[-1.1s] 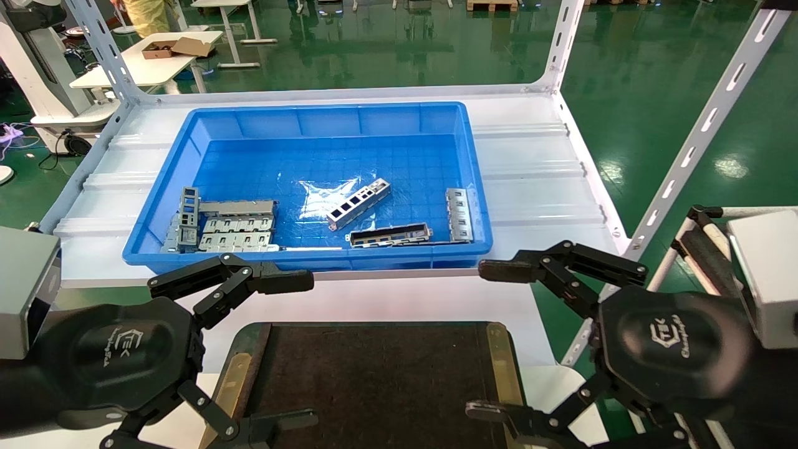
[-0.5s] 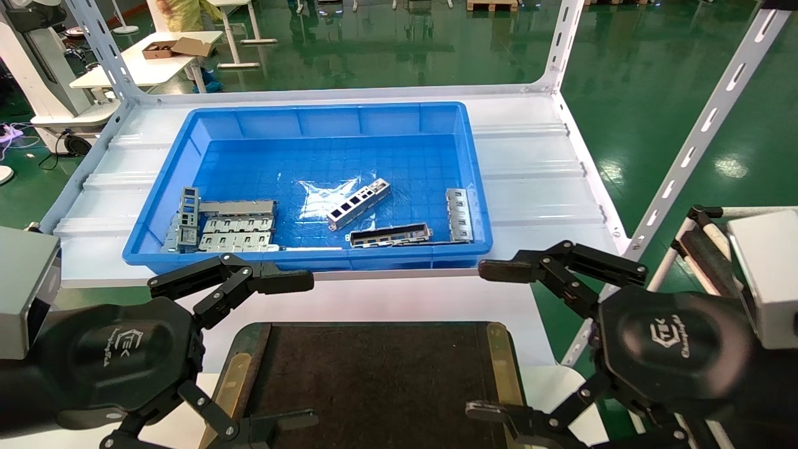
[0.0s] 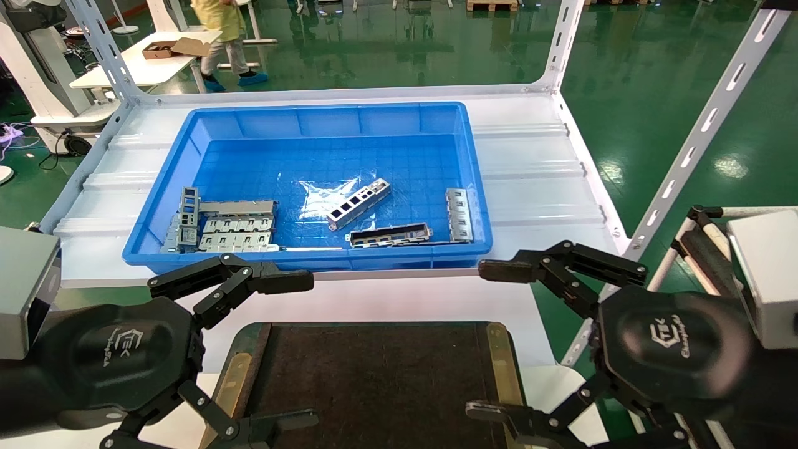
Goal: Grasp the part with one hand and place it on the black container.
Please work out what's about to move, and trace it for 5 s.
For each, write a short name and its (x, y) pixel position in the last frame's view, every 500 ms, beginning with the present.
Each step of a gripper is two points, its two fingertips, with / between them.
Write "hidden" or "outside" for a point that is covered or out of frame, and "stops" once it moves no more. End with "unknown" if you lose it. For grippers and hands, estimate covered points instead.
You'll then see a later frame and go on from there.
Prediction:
perforated silver metal bracket: (359, 205) (359, 205) (359, 205) (359, 205) (359, 205) (359, 204) (359, 204) (359, 204) (361, 198) (369, 173) (400, 186)
robot's left gripper: (304, 398)/(302, 291) (308, 387)/(304, 283) (334, 324)/(320, 241) (362, 232)/(337, 178) (373, 192)/(342, 155) (374, 196)/(342, 167) (369, 204)/(338, 178) (366, 210)/(341, 190) (361, 205)/(349, 195) (367, 172)/(360, 166) (389, 162)/(382, 155)
robot's right gripper: (520, 397)/(521, 288) (520, 397)/(521, 288) (520, 397)/(521, 288) (520, 397)/(521, 288) (520, 397)/(521, 288) (520, 397)/(521, 288) (518, 395)/(519, 290) (508, 379)/(511, 299) (499, 354)/(501, 318) (498, 339)/(498, 331) (498, 338)/(498, 332)

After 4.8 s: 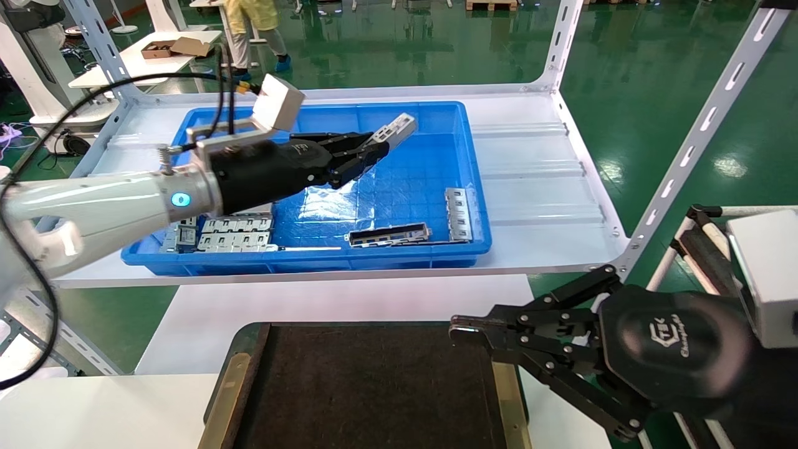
perforated silver metal bracket: (379, 143) (431, 249) (419, 373) (381, 379) stops
robot's left gripper: (378, 152)/(370, 146) (405, 234)/(401, 223) (402, 361)/(397, 349) (381, 384)/(374, 377) (382, 388)/(374, 385) (376, 383)/(368, 383) (375, 378)/(367, 378) (374, 378)/(366, 379) (375, 370)/(362, 372) (381, 365)/(355, 367) (376, 396)/(341, 387)
robot's right gripper: (498, 338)/(498, 332) (498, 338)/(498, 332) (498, 338)/(498, 332) (498, 338)/(498, 332) (498, 338)/(498, 332) (498, 338)/(498, 332) (498, 338)/(498, 332) (498, 338)/(498, 332) (498, 346)/(499, 324) (504, 370)/(506, 305) (516, 391)/(517, 292)

